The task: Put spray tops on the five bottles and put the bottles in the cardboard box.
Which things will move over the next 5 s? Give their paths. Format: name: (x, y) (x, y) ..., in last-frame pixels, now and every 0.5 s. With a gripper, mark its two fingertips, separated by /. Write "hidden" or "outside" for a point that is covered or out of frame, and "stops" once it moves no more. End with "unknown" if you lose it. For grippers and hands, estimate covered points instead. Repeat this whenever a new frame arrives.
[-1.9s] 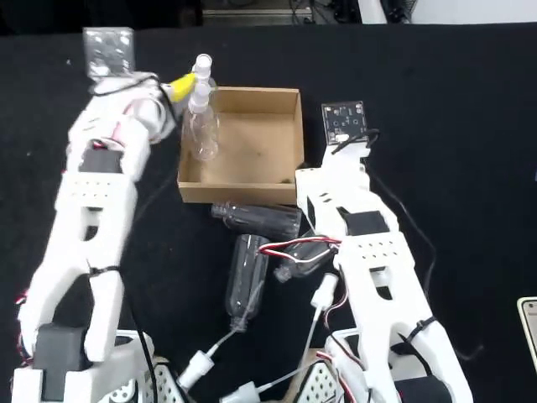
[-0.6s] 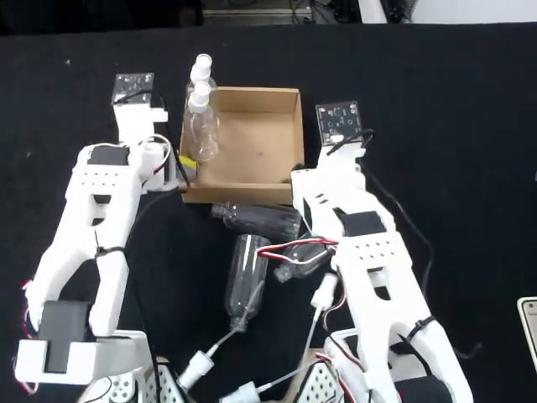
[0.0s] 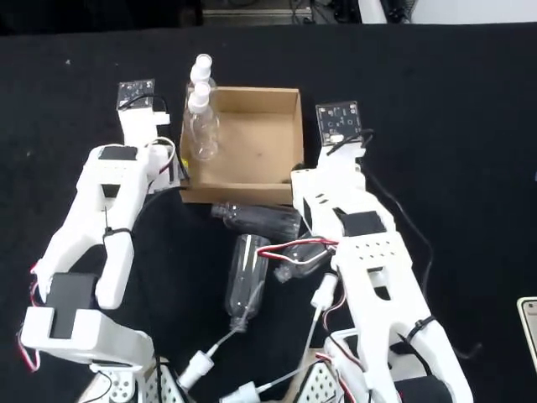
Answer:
cardboard box: (242, 144) (237, 147) (232, 149) (226, 152) (223, 154) stops
clear bottle with white spray top: (201, 125) (195, 128) (189, 130) (185, 132) (182, 134) stops
clear bottle with white spray top: (203, 96) (194, 99) (187, 102) (184, 103) (182, 104) (180, 106) stops
clear plastic bottle: (247, 281) (247, 281) (247, 282) (247, 283) (248, 284) (248, 284) (248, 284) (248, 284) (244, 282) (224, 275) (204, 268)
white spray top with tube: (217, 345) (217, 345) (218, 345) (218, 346) (218, 347) (218, 347) (218, 347) (218, 347) (215, 346) (199, 340) (182, 334)
left gripper: (176, 174)/(188, 170) (174, 176)/(184, 173) (169, 178)/(178, 176) (163, 180)/(171, 178) (152, 186)/(162, 184) (138, 196)/(151, 193) (148, 220)/(165, 219) (230, 283)/(261, 292) (227, 272)/(279, 291) (210, 262)/(259, 278) (193, 252)/(239, 265)
right gripper: (304, 168)/(324, 165) (304, 168)/(324, 165) (304, 168)/(324, 165) (304, 168)/(324, 165) (304, 168)/(324, 165) (304, 168)/(324, 165) (322, 170)/(342, 167) (401, 189)/(419, 190) (429, 235)/(445, 240) (425, 240)/(441, 246) (420, 246)/(436, 252)

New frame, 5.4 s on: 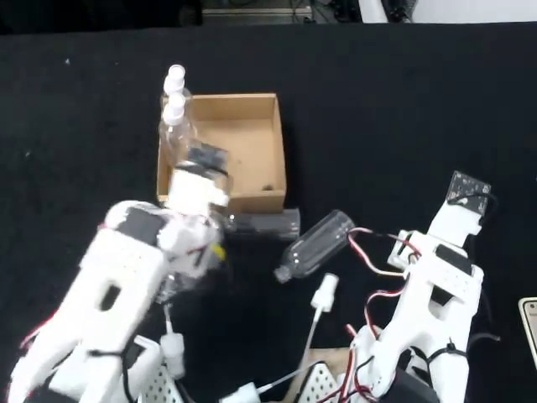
clear plastic bottle: (188, 262) (130, 264) (72, 267) (13, 269) (11, 273) (8, 276) (4, 269) (3, 261) (3, 266) (10, 284) (7, 277)
white spray top with tube: (169, 329) (159, 327) (149, 324) (138, 322) stops
left gripper: (180, 244)/(223, 255) (122, 248)/(149, 265) (64, 252)/(74, 274) (7, 256)/(0, 284) (11, 260)/(2, 288) (14, 264)/(7, 292) (12, 259)/(23, 289) outside outside outside outside

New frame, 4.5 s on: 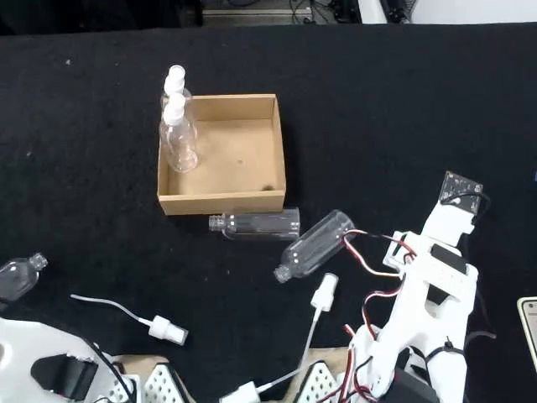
clear plastic bottle: (10, 284) (7, 277) (4, 270) (3, 268) (6, 260) (4, 240) (6, 258) (8, 270) (22, 264) (44, 254) (30, 253)
left gripper: outside outside (0, 250)/(13, 279) (0, 249)/(20, 270) (0, 251)/(26, 278) (0, 234)/(29, 257) (1, 240)/(38, 262) (2, 245)/(46, 267) (12, 243)/(55, 253) (25, 235)/(65, 228) (6, 243)/(33, 221)
right gripper: (414, 250)/(430, 255) (414, 250)/(430, 255) (414, 250)/(430, 255) (414, 250)/(430, 255) (414, 250)/(430, 255) (414, 250)/(430, 255) (414, 250)/(430, 255) (414, 250)/(430, 255) (410, 245)/(426, 249) (403, 235)/(421, 238) (283, 279)/(299, 261)

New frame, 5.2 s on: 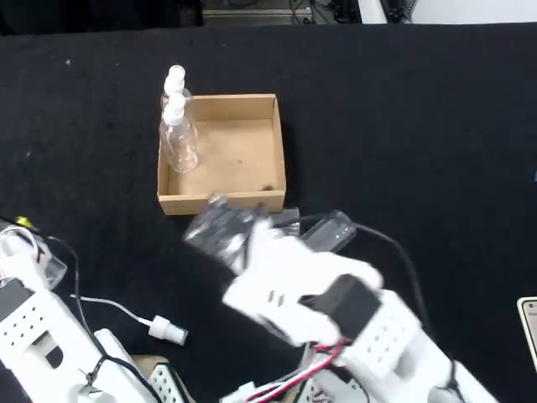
clear plastic bottle: (25, 253) (9, 269) (4, 282) (2, 291) (1, 293) (1, 293) (1, 293) (1, 292) (2, 289) (4, 283) (5, 282)
white spray top with tube: (138, 321) (138, 321) (138, 321) (138, 321) (135, 319) (135, 317) (135, 316) (154, 297) (178, 282) (178, 284) (182, 284)
left gripper: (0, 245)/(23, 219) (0, 267)/(2, 242) outside outside outside outside outside outside outside outside outside
right gripper: (243, 294)/(258, 269) (185, 326)/(200, 296) (164, 339)/(178, 310) (162, 340)/(173, 316) (160, 338)/(167, 319) (160, 336)/(166, 319) (160, 335)/(167, 317) (178, 318)/(186, 300) (199, 305)/(208, 288) (199, 307)/(208, 289) (203, 305)/(212, 288)

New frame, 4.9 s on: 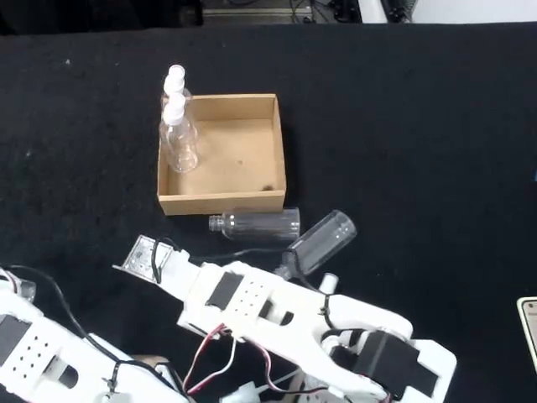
clear plastic bottle: (4, 283) (9, 279) (23, 263) (35, 254) stops
white spray top with tube: (175, 290) (230, 240) (396, 189) (427, 236) (425, 250) (420, 254) (419, 254) hidden (432, 265) (434, 253) (440, 237)
left gripper: outside (0, 277)/(0, 254) (0, 254)/(4, 235) (1, 238)/(25, 225) (1, 235)/(29, 223) stops
right gripper: (197, 311)/(206, 294) (242, 267)/(257, 253) (395, 211)/(414, 211) (427, 223)/(444, 231) (423, 245)/(436, 257) (417, 254)/(428, 266) (418, 254)/(430, 266) (433, 251)/(449, 260) (437, 243)/(454, 252) (441, 227)/(457, 236) (442, 210)/(458, 219)

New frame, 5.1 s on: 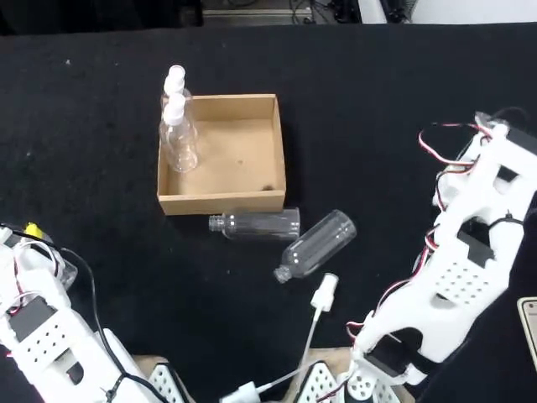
clear plastic bottle: (38, 254) (38, 254) (38, 254) (38, 254) (38, 254) (42, 241) (80, 207) (147, 188) (199, 191) stops
white spray top with tube: (441, 234) (435, 224) (442, 217) hidden hidden hidden (384, 154) (307, 120) (265, 85) (217, 101) (186, 99)
left gripper: (2, 235)/(31, 223) (2, 235)/(31, 223) (2, 235)/(31, 223) (2, 235)/(31, 223) (2, 235)/(31, 223) (2, 226)/(42, 210) (41, 197)/(93, 179) (123, 172)/(167, 165) (181, 168)/(223, 173) (185, 170)/(227, 182) (185, 170)/(227, 182)
right gripper: (442, 207)/(458, 216) (433, 202)/(449, 212) (439, 209)/(452, 221) (437, 232)/(451, 243) (431, 237)/(446, 247) (423, 211)/(440, 216) (370, 154)/(399, 152) (284, 113)/(326, 105) (236, 73)/(284, 61) (189, 91)/(234, 77) (160, 88)/(199, 72)

